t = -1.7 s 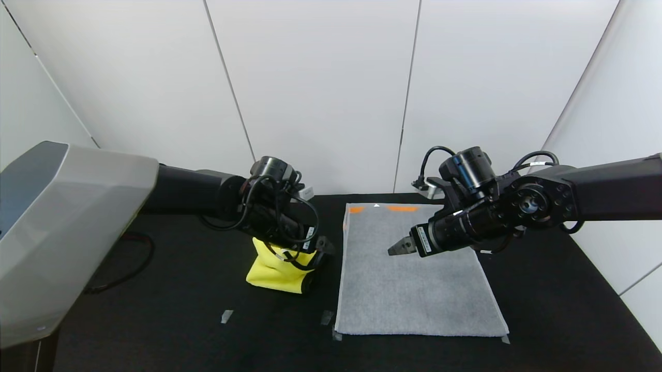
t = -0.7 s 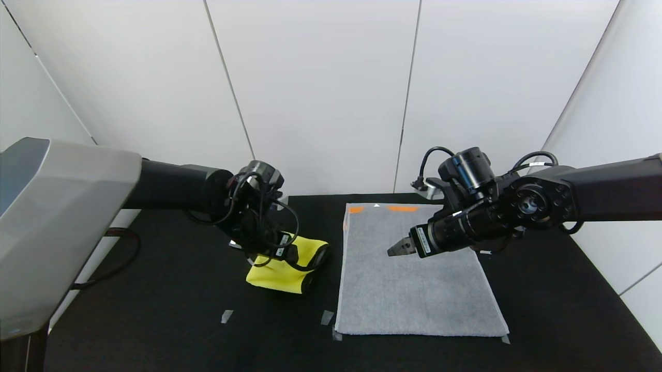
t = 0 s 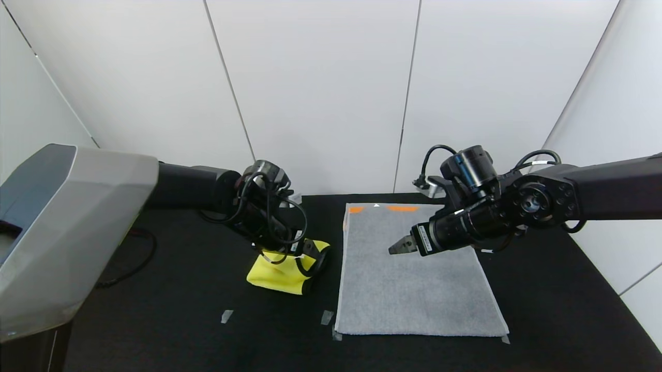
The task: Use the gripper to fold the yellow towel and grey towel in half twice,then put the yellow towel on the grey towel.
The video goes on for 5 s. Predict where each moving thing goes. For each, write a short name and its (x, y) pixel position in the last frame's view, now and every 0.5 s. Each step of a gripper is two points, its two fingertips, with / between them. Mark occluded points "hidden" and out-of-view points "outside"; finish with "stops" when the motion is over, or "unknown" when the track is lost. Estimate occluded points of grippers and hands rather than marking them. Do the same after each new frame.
robot's left gripper: (280, 252)/(316, 258) (296, 252)/(331, 255) (302, 246)/(338, 250) (308, 242)/(346, 252) (307, 245)/(347, 263) (315, 255)/(355, 280) (323, 271)/(364, 300) (327, 286)/(366, 318) (326, 301)/(364, 337) (325, 311)/(362, 347) (326, 312)/(363, 347)
robot's right gripper: (392, 252)/(427, 245) (393, 250)/(428, 243) (397, 246)/(433, 240) (405, 245)/(442, 237) (422, 253)/(459, 240) (454, 258)/(491, 243) (480, 279)/(519, 263) (488, 303)/(527, 285) (488, 316)/(527, 297) stops

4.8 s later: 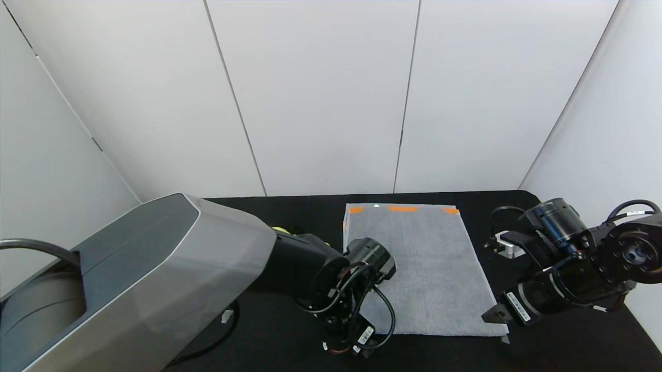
robot's left gripper: (326, 311)/(362, 346) (333, 319)/(355, 340) (342, 328)/(344, 330) (342, 322)/(344, 324) (341, 318)/(343, 320) (341, 316)/(343, 317) (341, 315)/(343, 317) (340, 316)/(342, 318) (340, 316)/(342, 318) (337, 322)/(339, 324) (332, 336)/(334, 339)
robot's right gripper: (487, 318)/(525, 299) (487, 318)/(525, 299) (486, 321)/(525, 302) (488, 326)/(527, 306) (486, 336)/(524, 314) (483, 344)/(520, 322) (480, 345)/(516, 322) (490, 337)/(504, 328) (496, 332)/(498, 331) (502, 336)/(505, 335) (514, 349)/(516, 347)

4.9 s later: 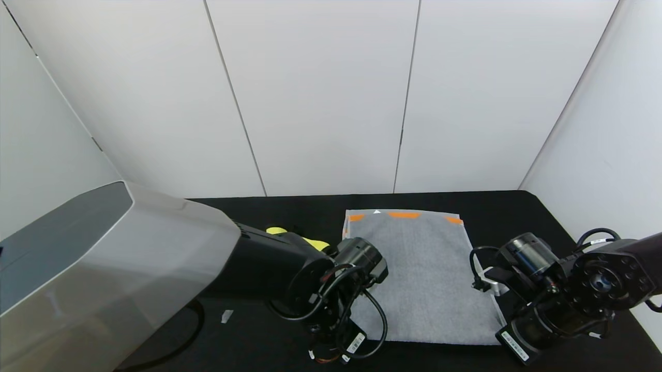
grey towel with orange stripe: (416, 281) (419, 293) (420, 300) (419, 300) (418, 292) (417, 281) (416, 270) (414, 266) stops
robot's left gripper: (333, 332)/(335, 334) (328, 349)/(330, 351) (323, 358)/(325, 361) (318, 363)/(320, 366) (326, 324)/(329, 326) (334, 283)/(336, 284) (337, 254)/(340, 255) (341, 235)/(343, 236) (347, 235)/(349, 235) (343, 231)/(346, 232) (334, 230)/(353, 236)
robot's right gripper: (510, 345)/(513, 343) (524, 362)/(527, 360) (533, 367)/(535, 365) outside/(539, 371) (525, 329)/(527, 327) (514, 290)/(517, 289) (504, 262)/(507, 262) (491, 244)/(494, 244) (480, 238)/(483, 238) (475, 241)/(477, 241) (462, 241)/(482, 239)

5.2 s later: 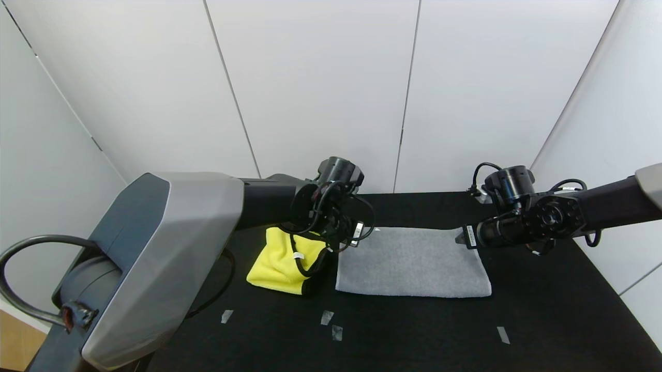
grey towel with orange stripe: (412, 262) (412, 262) (412, 262) (412, 262) (412, 262) (412, 262) (413, 262) (416, 263) (428, 265) (440, 267) (431, 267)
robot's left gripper: (331, 228)/(355, 236) (324, 226)/(357, 237) (318, 231)/(356, 244) (313, 234)/(352, 249) (311, 234)/(352, 248) (311, 234)/(352, 248) (310, 233)/(351, 248) (308, 232)/(350, 246) (307, 232)/(348, 247) (300, 228)/(342, 242) (286, 229)/(329, 243)
robot's right gripper: (460, 242)/(485, 240) (460, 248)/(494, 246) (466, 264)/(507, 266) (460, 277)/(501, 282) (458, 282)/(500, 288) (462, 285)/(489, 289) (473, 287)/(476, 287) (487, 282)/(490, 283) (515, 277)/(518, 277) (514, 268)/(518, 268) (480, 264)/(484, 264)

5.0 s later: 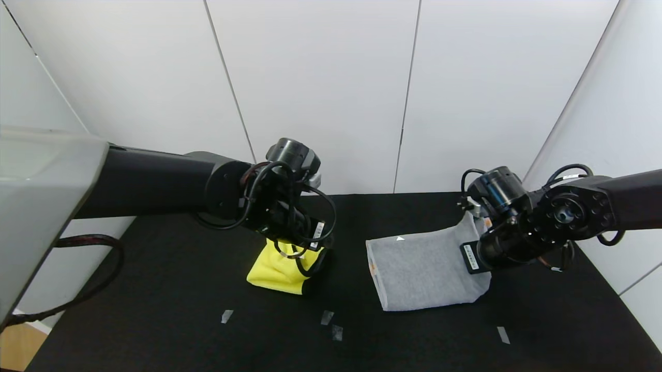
grey towel with orange stripe: (431, 267) (419, 269) (415, 270) (413, 270) stops
robot's left gripper: (286, 229)/(329, 243) (269, 233)/(314, 245) (265, 234)/(310, 247) (264, 236)/(309, 249) (264, 240)/(308, 252) (264, 240)/(308, 252) (264, 240)/(308, 252) (264, 241)/(309, 253) (267, 241)/(312, 253) (268, 241)/(312, 253) (274, 243)/(318, 256)
robot's right gripper: (480, 264)/(484, 264) (444, 264)/(447, 263) (422, 276)/(425, 275) (409, 286)/(412, 284) (396, 295)/(406, 291) (378, 300)/(408, 289) (379, 278)/(419, 267) (405, 257)/(446, 251) (411, 264)/(453, 259) (402, 279)/(443, 271) (398, 280)/(440, 272)

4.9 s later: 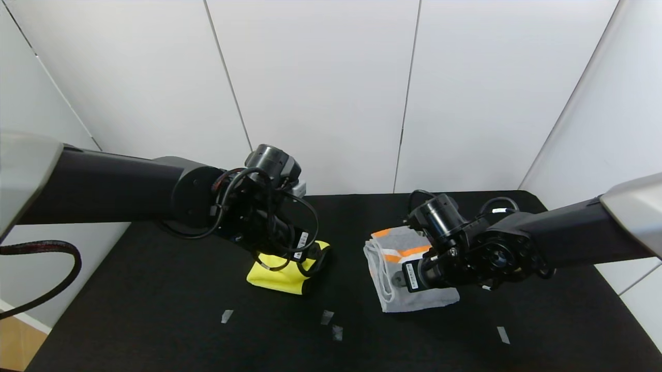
robot's left gripper: (272, 242)/(316, 256) (297, 251)/(340, 265) (325, 265)/(370, 276) (349, 270)/(396, 270) (356, 282)/(401, 277) (362, 280)/(405, 274) (367, 278)/(408, 271) (369, 279)/(410, 271) (372, 279)/(408, 272) (390, 277)/(392, 276) (389, 274)/(393, 274)
robot's right gripper: (398, 281)/(439, 273) (410, 260)/(452, 254) (429, 241)/(468, 236) (436, 239)/(475, 235) (444, 239)/(483, 236) (454, 240)/(494, 237) (456, 240)/(497, 238) (457, 245)/(497, 242) stops

